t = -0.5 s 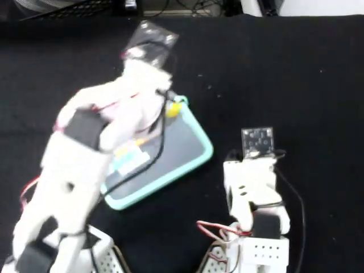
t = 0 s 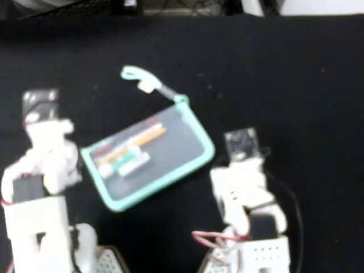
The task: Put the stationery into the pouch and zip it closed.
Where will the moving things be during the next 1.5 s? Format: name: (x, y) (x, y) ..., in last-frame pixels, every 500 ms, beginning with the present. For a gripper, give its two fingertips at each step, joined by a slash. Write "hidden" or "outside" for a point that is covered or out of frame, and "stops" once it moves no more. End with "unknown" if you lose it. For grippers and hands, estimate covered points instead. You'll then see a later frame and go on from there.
left gripper: (72, 160)/(61, 162) (88, 173)/(77, 174) (95, 181)/(85, 181) (96, 183)/(86, 183)
right gripper: (242, 168)/(233, 169) (238, 174)/(229, 176) (236, 177)/(227, 179) (236, 178)/(227, 180)

